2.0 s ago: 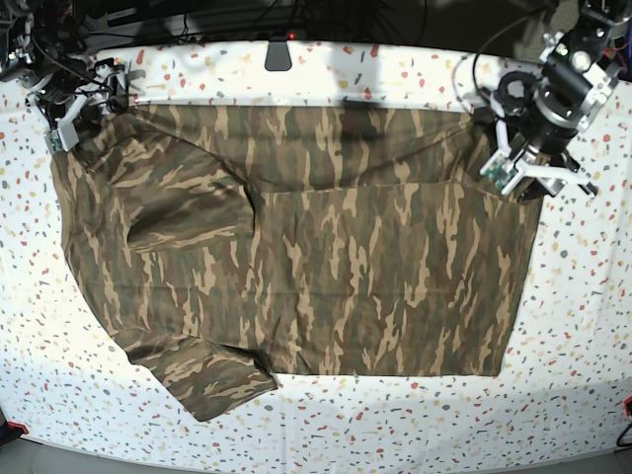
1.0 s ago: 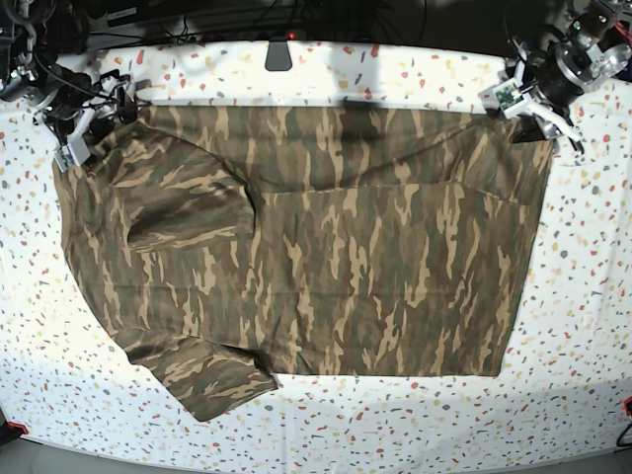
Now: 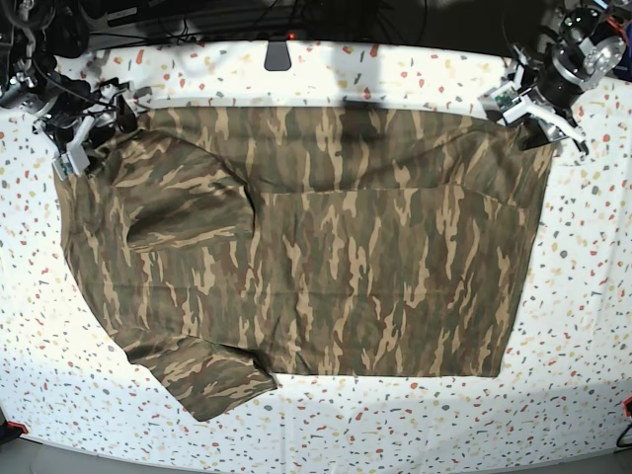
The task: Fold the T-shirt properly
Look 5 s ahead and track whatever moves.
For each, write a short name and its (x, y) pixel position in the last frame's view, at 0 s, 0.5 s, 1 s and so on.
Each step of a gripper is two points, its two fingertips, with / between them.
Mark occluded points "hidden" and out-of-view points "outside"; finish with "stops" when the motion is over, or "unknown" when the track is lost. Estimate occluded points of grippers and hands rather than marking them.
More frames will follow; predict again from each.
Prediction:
camouflage T-shirt: (293, 243) (293, 243) (294, 243) (294, 243) (294, 243) (294, 243) (294, 243) (296, 243) (300, 240) (305, 234) (305, 234)
robot's left gripper: (525, 146)/(513, 125) (500, 122)/(499, 122) (505, 119)/(504, 119) (504, 120)/(504, 119) (504, 121)/(504, 120) (505, 121)/(504, 120) (504, 121)/(504, 120) (505, 120)/(505, 120) (518, 112)/(518, 112) (514, 103)/(514, 103) (516, 107)/(516, 106)
robot's right gripper: (139, 134)/(115, 147) (139, 134)/(116, 147) (115, 159)/(92, 186) (138, 74)/(134, 105) (155, 90)/(152, 114) (178, 95)/(173, 120) (159, 97)/(154, 121) (158, 113)/(157, 114) (145, 115)/(144, 116) (121, 89)/(121, 90) (146, 114)/(138, 133)

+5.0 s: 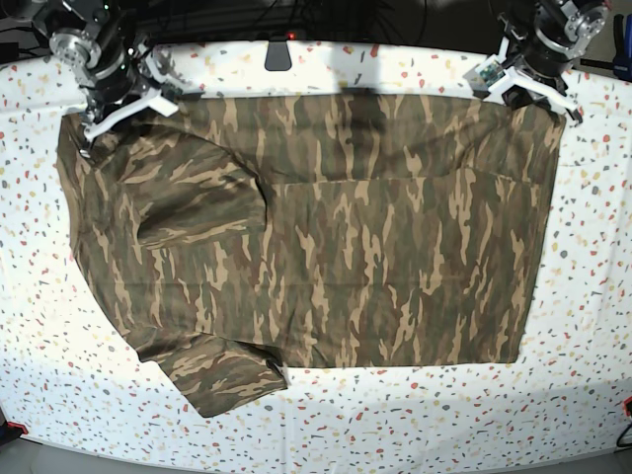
camouflage T-shirt: (305, 234) (305, 234) (305, 234) (305, 234) (305, 234) (295, 217) (301, 206) (304, 201) stops
robot's left gripper: (516, 107)/(516, 106) (516, 107)/(516, 106) (516, 107)/(516, 107) (516, 107)/(515, 107) (518, 106)/(518, 105) (515, 94)/(514, 94) (524, 81)/(524, 80) (523, 71)/(522, 71) (537, 75)/(528, 60) (576, 93)/(565, 80) (546, 266)/(528, 255)
robot's right gripper: (148, 112)/(140, 131) (156, 110)/(148, 129) (159, 91)/(151, 111) (146, 111)/(141, 124) (147, 111)/(146, 112) (134, 80)/(134, 81) (138, 71)/(137, 72) (140, 66)/(140, 67) (139, 57)/(134, 70) (189, 65)/(182, 79) (227, 208)/(197, 227)

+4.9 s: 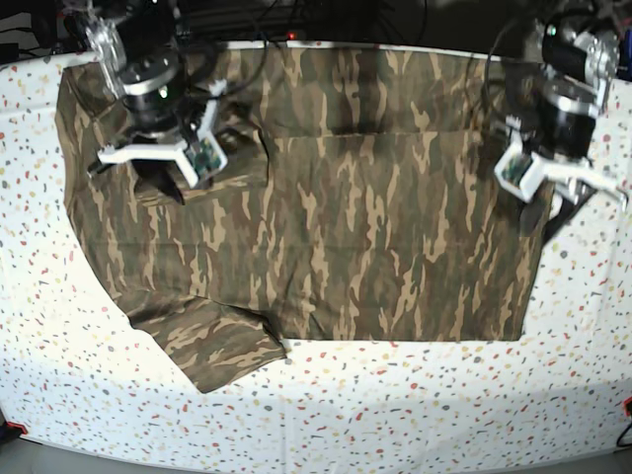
robot's left gripper: (543, 242)/(526, 231) (547, 364)/(524, 357) (564, 387)/(544, 381) (570, 415)/(553, 411) (601, 404)/(587, 403) (579, 318)/(567, 320) (533, 316)/(520, 317) (517, 298)/(505, 300) (514, 300)/(503, 303) (508, 301)/(508, 301) (510, 310)/(510, 310)
robot's right gripper: (216, 191)/(193, 207) (247, 309)/(208, 327) (235, 336)/(200, 353) (240, 377)/(208, 389) (277, 403)/(243, 413) (280, 386)/(246, 397) (203, 300)/(173, 308) (197, 301)/(163, 307) (197, 300)/(163, 306) (183, 304)/(149, 311) (164, 329)/(136, 332)

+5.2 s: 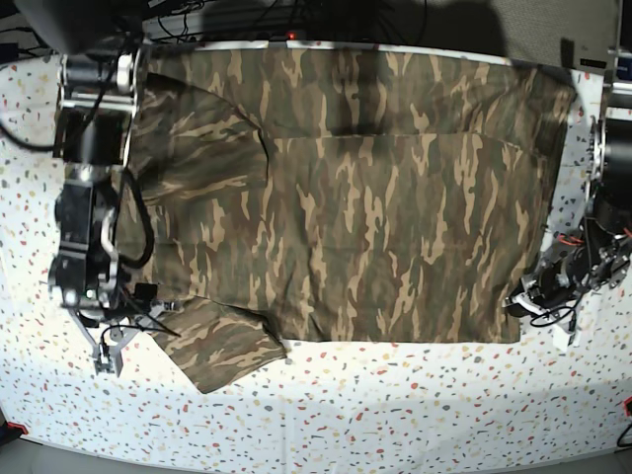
camouflage T-shirt: (306, 200) (305, 200) (305, 200) (304, 201) (303, 203) (304, 199) (301, 180) (299, 165) (298, 157) stops
robot's left gripper: (511, 310)/(510, 310) (511, 312)/(511, 312) (511, 312)/(511, 312) (513, 315)/(512, 315) (516, 316)/(515, 316) (515, 305)/(514, 305) (547, 280)/(546, 280) (546, 252)/(546, 252) (553, 228)/(553, 228) (553, 212)/(547, 214) (555, 230)/(547, 235)
robot's right gripper: (155, 331)/(130, 332) (136, 336)/(115, 336) (138, 303)/(128, 303) (137, 307)/(136, 308) (129, 312)/(128, 312) (143, 281)/(141, 282) (126, 266)/(125, 267) (110, 257)/(109, 258) (109, 249)/(107, 250) (118, 223)/(97, 237) (139, 288)/(116, 301)

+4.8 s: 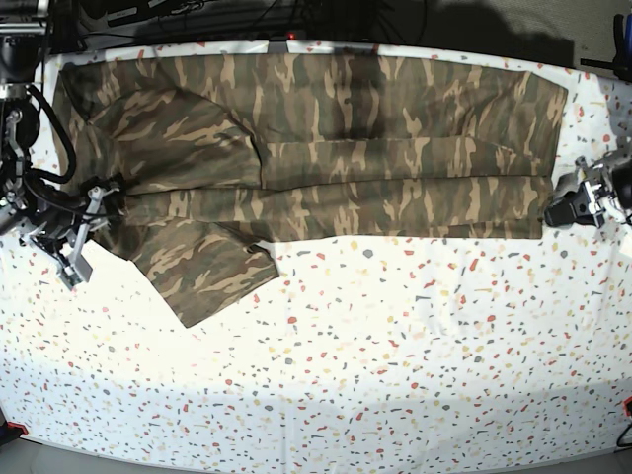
robot's left gripper: (556, 214)/(547, 218) (503, 224)/(495, 229) (490, 223)/(482, 228) (490, 223)/(482, 228) (499, 222)/(491, 228) (523, 245)/(505, 241) (537, 216)/(516, 204) (525, 211)/(512, 204) (517, 216)/(516, 215) (508, 197)/(506, 196) (538, 168)/(536, 167)
robot's right gripper: (124, 232)/(102, 246) (155, 349)/(132, 356) (177, 322)/(157, 323) (183, 300)/(182, 301) (180, 334)/(179, 334) (178, 333)/(177, 333) (178, 333)/(177, 333) (178, 333)/(177, 333) (158, 317)/(158, 317) (142, 257)/(142, 257) (136, 207)/(135, 208)

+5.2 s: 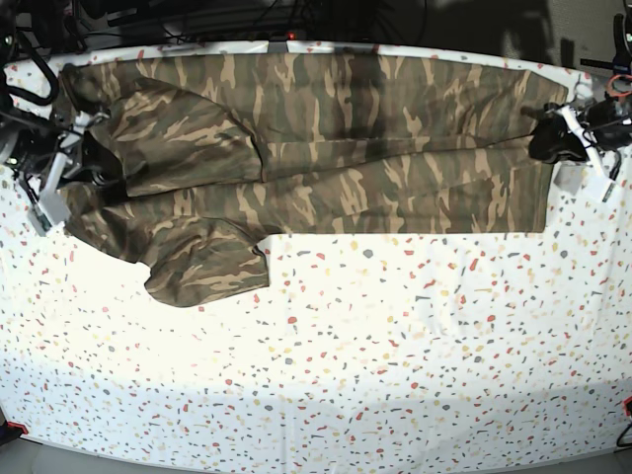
camouflage T-shirt: (298, 153) (298, 153) (298, 153) (299, 153) (301, 151) (304, 148) (305, 145) stops
robot's left gripper: (534, 153)/(532, 152) (531, 155)/(529, 154) (531, 154)/(529, 153) (531, 154)/(529, 153) (531, 154)/(529, 154) (531, 155)/(529, 154) (531, 155)/(529, 154) (530, 153)/(529, 152) (543, 153)/(541, 152) (542, 154)/(540, 153) (566, 135)/(552, 126)
robot's right gripper: (128, 187)/(127, 187) (113, 298)/(93, 306) (160, 321)/(144, 319) (204, 317)/(188, 315) (217, 299)/(216, 299) (229, 255)/(228, 256) (195, 167)/(194, 168) (145, 118)/(144, 119) (104, 131)/(103, 132) (109, 133)/(108, 134) (88, 145)/(67, 155)

